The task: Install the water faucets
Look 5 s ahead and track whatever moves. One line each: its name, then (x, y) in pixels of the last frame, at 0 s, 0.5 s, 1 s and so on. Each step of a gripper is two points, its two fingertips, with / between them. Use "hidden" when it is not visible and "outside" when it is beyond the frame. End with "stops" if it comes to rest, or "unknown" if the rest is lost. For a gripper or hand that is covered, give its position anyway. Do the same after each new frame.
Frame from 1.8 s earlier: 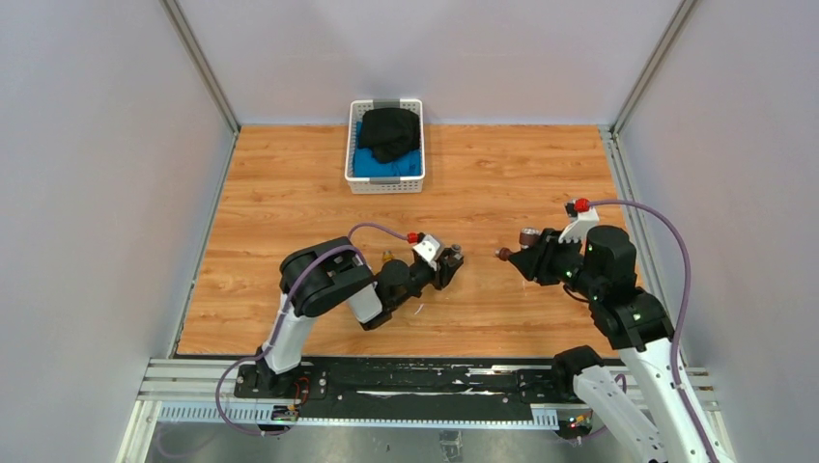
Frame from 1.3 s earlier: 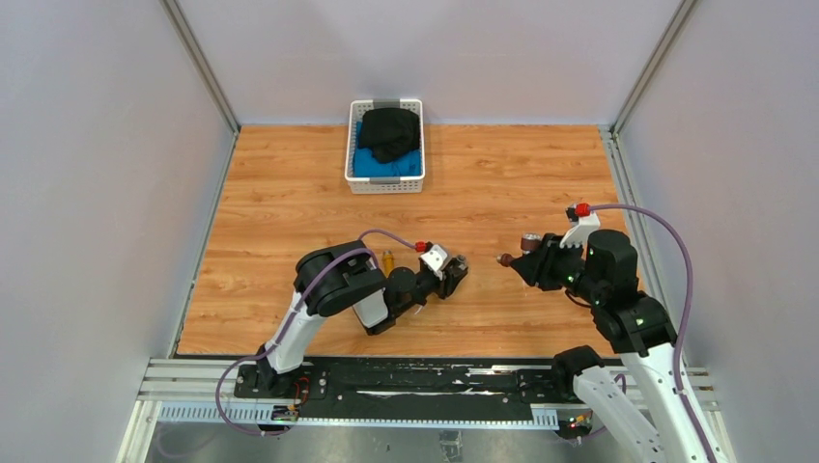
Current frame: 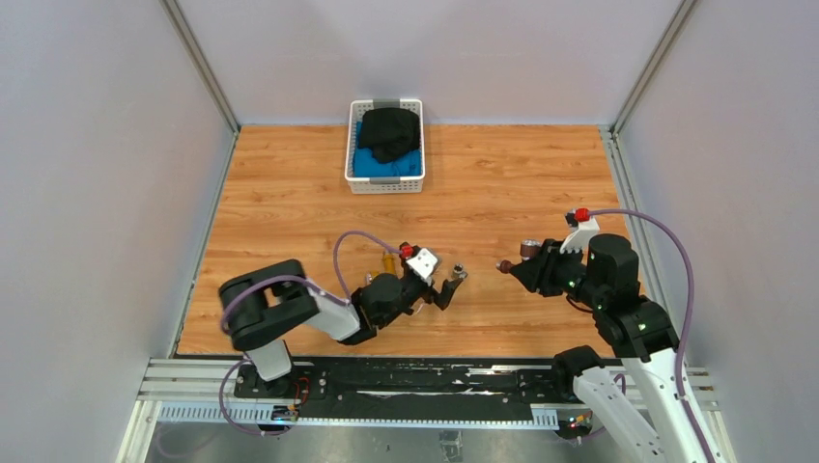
brown faucet with chrome cap: (525, 260) (527, 258) (546, 248) (548, 249) (549, 250) (549, 251) (548, 252) (544, 254) (540, 256) stops
robot's left gripper: (435, 252)/(463, 277) (443, 240)/(460, 275) (447, 264)/(440, 299) (462, 256)/(451, 287) (462, 265)/(454, 286) (464, 270)/(459, 282) (461, 270)/(459, 278) (424, 237)/(431, 242) (409, 236)/(420, 238) (394, 234)/(426, 241) (399, 226)/(432, 235)
robot's right gripper: (513, 268)/(521, 267) (515, 265)/(523, 265) (534, 256)/(543, 257) (537, 257)/(546, 258) (536, 259)/(545, 260) (536, 260)/(545, 261) (536, 260)/(546, 261) (532, 262)/(541, 262) (527, 264)/(536, 265) stops

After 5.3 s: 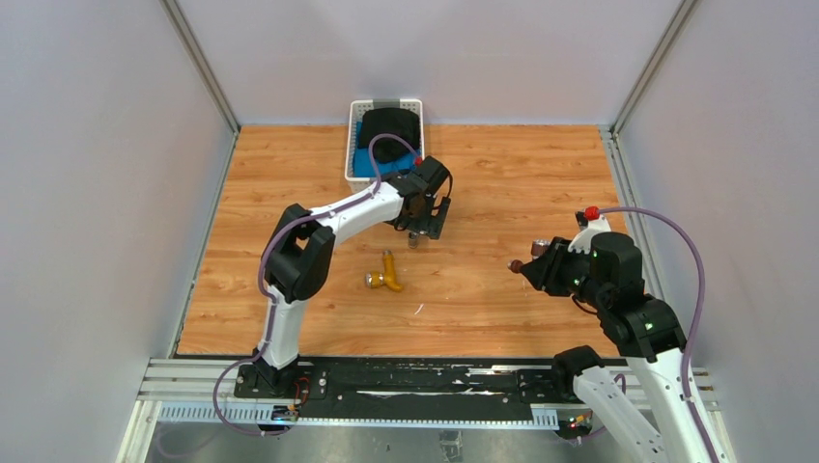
brown faucet with chrome cap: (535, 260) (535, 260) (533, 260) (531, 260) (520, 257) (522, 242) (528, 224) (461, 238) (449, 274) (430, 305) (426, 313)
silver metal pipe fitting: (416, 239) (416, 239) (416, 239) (416, 239) (420, 223) (422, 220) (422, 224) (401, 227) (397, 240) (398, 262) (399, 274)
robot's left gripper: (398, 225)/(431, 235) (403, 234)/(425, 241) (407, 236)/(421, 241) (409, 239)/(419, 242) (414, 233)/(423, 235) (432, 217)/(435, 216) (424, 228)/(424, 225) (401, 234)/(402, 230) (397, 241)/(397, 237) (396, 272)/(397, 268) (399, 278)/(400, 274)
robot's right gripper: (523, 267)/(532, 268) (522, 267)/(531, 268) (521, 266)/(530, 267) (520, 266)/(529, 267) (512, 265)/(520, 264) (509, 248)/(516, 242) (517, 223)/(526, 214) (452, 238)/(459, 227) (445, 279)/(452, 268) (431, 292)/(437, 285) (426, 306)/(430, 302)

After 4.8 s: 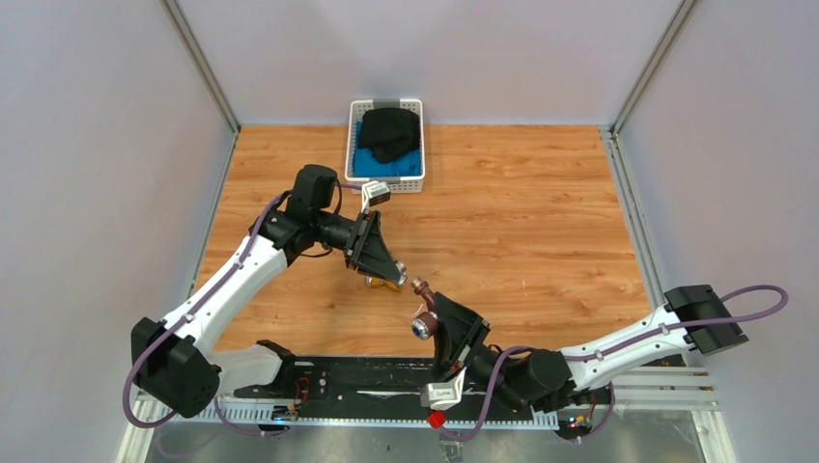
brown faucet with chrome cap: (427, 311) (424, 320) (420, 329) (416, 337) (415, 340) (413, 342) (412, 345) stops
silver metal pipe fitting: (399, 272) (398, 279) (397, 286) (395, 293) (397, 296) (398, 298) (399, 301) stops
robot's left gripper: (399, 279)/(400, 276) (399, 280)/(400, 277) (394, 291)/(395, 288) (394, 298)/(395, 295) (396, 304)/(397, 301) (397, 305)/(398, 302) (397, 305)/(399, 302) (397, 306)/(399, 303) stops
robot's right gripper: (427, 302)/(431, 296) (423, 316)/(426, 314) (414, 326)/(416, 326) (415, 325)/(417, 325) (414, 326)/(416, 326) (412, 328)/(414, 328) (410, 331)/(411, 331) stops

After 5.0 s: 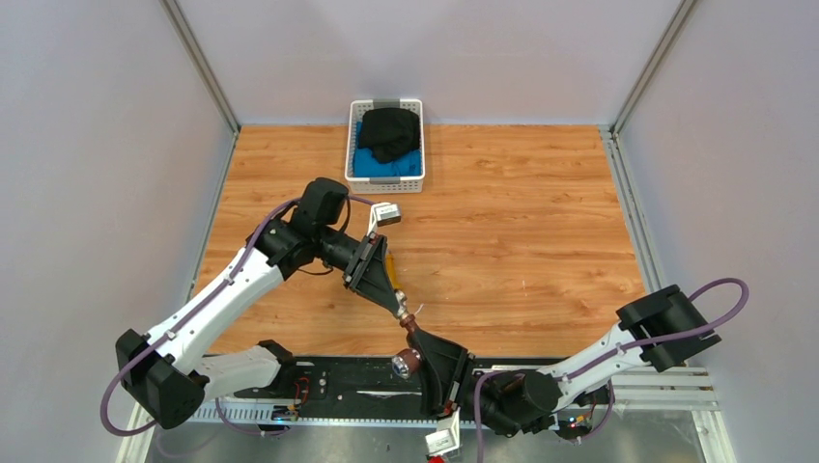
brown faucet with chrome cap: (412, 349) (414, 343) (412, 334) (418, 312) (427, 286) (439, 268) (447, 260) stops
silver metal pipe fitting: (401, 304) (399, 302) (397, 296) (400, 276) (405, 253) (412, 239) (418, 235) (411, 239) (398, 247) stops
robot's left gripper: (398, 310)/(399, 309) (399, 307)/(398, 307) (400, 300)/(399, 300) (403, 284)/(403, 283) (408, 260)/(410, 259) (420, 241)/(420, 240) (425, 237)/(421, 235) (421, 238)/(416, 238) (406, 247)/(403, 251) (398, 247)/(397, 254) (396, 243)/(395, 249)
robot's right gripper: (407, 335)/(412, 331) (410, 331)/(417, 323) (402, 327)/(410, 317) (403, 307)/(412, 297) (411, 282)/(421, 273) (422, 263)/(433, 256) (425, 257)/(435, 250) (429, 250)/(437, 245) (421, 256)/(426, 250) (421, 265)/(425, 260) (433, 269)/(438, 261)

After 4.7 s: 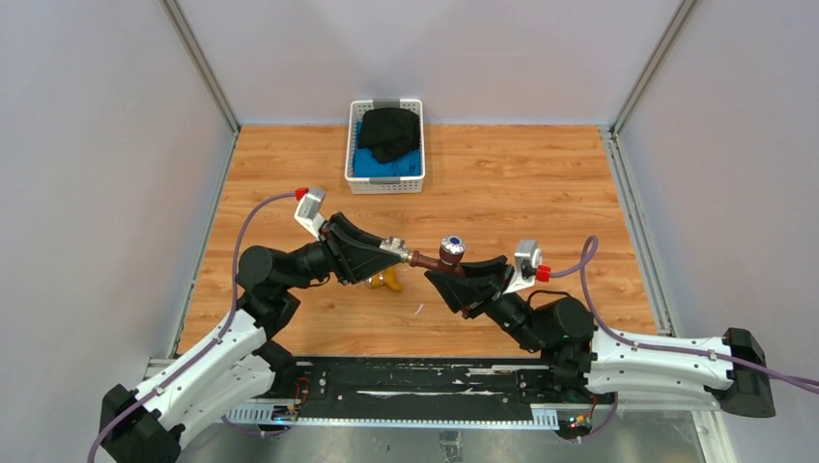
brown faucet with chrome cap: (443, 260) (443, 252) (443, 244) (443, 238) (444, 238) (445, 237) (446, 234) (450, 232) (448, 242) (452, 252) (455, 272)
silver metal pipe fitting: (395, 248) (395, 241) (395, 235) (394, 229) (396, 230) (397, 230) (397, 228) (401, 228) (404, 242) (410, 249) (415, 249)
robot's left gripper: (400, 246)/(399, 252) (398, 238)/(398, 243) (397, 229)/(396, 233) (399, 228)/(398, 231) (404, 230)/(403, 233) (403, 230)/(401, 234) (401, 229)/(399, 232) (407, 237)/(402, 247) (410, 244)/(406, 252) (412, 249)/(411, 251) (420, 254)/(419, 254)
robot's right gripper: (428, 267)/(434, 260) (433, 268)/(438, 260) (418, 277)/(432, 249) (419, 268)/(433, 238) (417, 260)/(428, 235) (417, 254)/(425, 236) (419, 244)/(422, 236) (429, 238)/(432, 229) (428, 253)/(429, 244) (430, 256)/(431, 246) (438, 273)/(442, 261)

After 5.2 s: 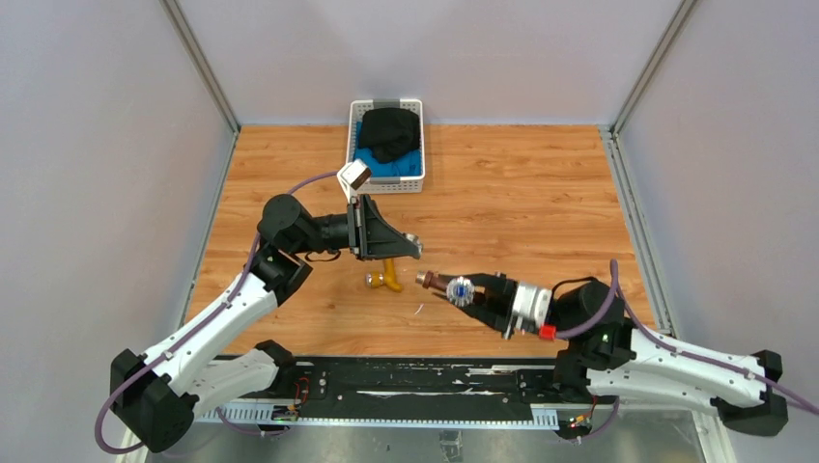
brown faucet with chrome cap: (452, 289) (444, 291) (437, 292) (424, 291) (408, 297) (403, 308) (404, 324) (478, 238) (487, 226) (479, 236) (479, 237)
silver metal pipe fitting: (413, 246) (410, 248) (406, 251) (401, 250) (390, 232) (385, 244) (378, 272) hidden hidden hidden hidden
robot's left gripper: (419, 249)/(418, 248) (418, 247)/(418, 245) (412, 253)/(413, 252) (404, 258)/(405, 256) (392, 234)/(392, 231) (388, 250)/(388, 247) (379, 279)/(380, 278) (395, 267)/(402, 267) (356, 250)/(365, 251) (351, 253)/(360, 253) (342, 245)/(368, 247)
robot's right gripper: (433, 290)/(437, 276) (434, 285)/(440, 274) (430, 280)/(434, 271) (426, 276)/(428, 271) (409, 281)/(408, 279) (402, 293)/(403, 293) (403, 306)/(404, 306) (481, 209)/(492, 202) (485, 231)/(495, 225) (478, 238)/(488, 232) (478, 239)/(488, 233)

